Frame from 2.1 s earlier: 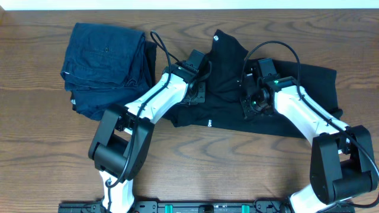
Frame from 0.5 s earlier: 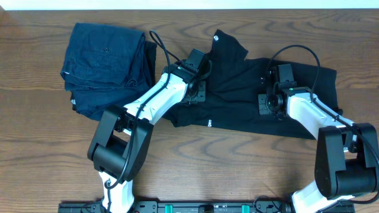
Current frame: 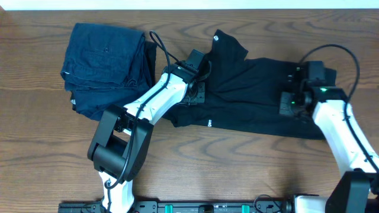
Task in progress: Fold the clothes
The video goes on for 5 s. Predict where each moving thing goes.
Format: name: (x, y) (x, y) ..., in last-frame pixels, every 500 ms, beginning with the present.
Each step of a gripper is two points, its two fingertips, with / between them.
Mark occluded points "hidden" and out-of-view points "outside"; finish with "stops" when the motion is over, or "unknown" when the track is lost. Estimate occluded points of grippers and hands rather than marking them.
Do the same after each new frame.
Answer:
robot's left gripper: (191, 98)/(192, 98) (191, 98)/(192, 98) (190, 98)/(191, 98) (190, 98)/(191, 98) (190, 98)/(191, 98) (189, 98)/(190, 98) (189, 97)/(190, 97) (186, 81)/(187, 81) (178, 71)/(179, 71) (181, 81)/(182, 81) (175, 95)/(176, 95)
robot's right gripper: (288, 108)/(288, 108) (293, 123)/(293, 123) (304, 124)/(304, 124) (317, 124)/(318, 124) (324, 113)/(325, 113) (324, 106)/(327, 108) (318, 108)/(329, 115) (322, 85)/(347, 102) (318, 88)/(345, 106) stops

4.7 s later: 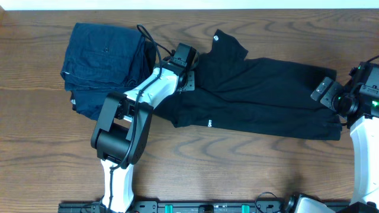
robot's left gripper: (180, 84)/(181, 84) (172, 103)/(172, 103) (171, 102)/(178, 101) (185, 56)/(187, 56) (197, 57)/(207, 58) (195, 56)/(206, 58) (196, 64)/(203, 65) (189, 74)/(200, 75) (182, 54)/(196, 56) (182, 58)/(195, 59) (184, 60)/(194, 61)

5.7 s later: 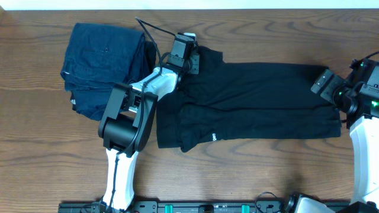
black t-shirt: (243, 100) (243, 100) (243, 100) (243, 100) (243, 100) (244, 101) (245, 107) (245, 114) stops
robot's left gripper: (190, 57)/(191, 57) (190, 57)/(191, 57) (190, 58)/(191, 58) (190, 58)/(191, 58) (190, 58)/(191, 58) (191, 48)/(191, 48) (185, 68)/(186, 68) (192, 105)/(193, 105) (175, 122)/(176, 122) (175, 125)/(175, 125) (174, 125)/(175, 125)
robot's right gripper: (318, 78)/(342, 93) (312, 73)/(334, 81) (320, 58)/(339, 63) (314, 65)/(332, 68) (319, 66)/(319, 66) (314, 68)/(314, 68) (329, 79)/(329, 79) (332, 104)/(332, 104) (331, 113)/(331, 113) (330, 118)/(330, 118) (331, 120)/(331, 120)

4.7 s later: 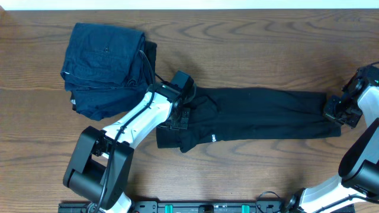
robot's left gripper: (175, 125)/(175, 125) (171, 126)/(176, 127) (173, 111)/(181, 112) (180, 109)/(182, 109) stops
robot's right gripper: (331, 119)/(331, 119) (330, 120)/(332, 121) (326, 105)/(334, 111) (275, 96)/(275, 96) (241, 102)/(241, 102) (237, 109)/(237, 109) (236, 120)/(236, 120) (240, 115)/(240, 115) (254, 104)/(254, 104) (255, 111)/(255, 111) (254, 124)/(254, 124)

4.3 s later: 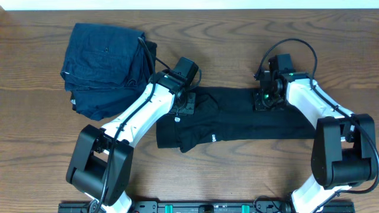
robot's right gripper: (254, 106)/(254, 106) (256, 119)/(256, 119) (250, 124)/(250, 124) (236, 106)/(241, 104) (222, 108)/(226, 103) (220, 112)/(223, 107) (220, 118)/(222, 115) (220, 122)/(222, 119) (223, 117)/(224, 115) (229, 118)/(235, 110) (227, 124)/(233, 116)

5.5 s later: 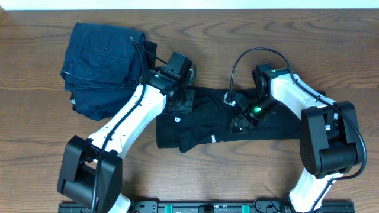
black t-shirt: (245, 116) (245, 116) (245, 116) (244, 117) (244, 119) (243, 122) (242, 124) (242, 124) (242, 124) (245, 121) (249, 117)
robot's left gripper: (182, 105)/(189, 106) (181, 105)/(189, 106) (181, 105)/(189, 106) (181, 105)/(189, 106) (181, 105)/(189, 106) (181, 106)/(188, 106) (186, 103)/(188, 103) (193, 105)/(195, 106) (192, 117)/(192, 117) (194, 103)/(194, 103) (195, 101)/(195, 102)
robot's right gripper: (229, 133)/(235, 126) (231, 117)/(235, 111) (234, 118)/(241, 109) (237, 129)/(244, 123) (235, 134)/(242, 129) (232, 144)/(237, 140) (230, 142)/(236, 138) (251, 117)/(262, 115) (291, 121)/(295, 121) (306, 110)/(311, 112) (306, 108)/(316, 113)

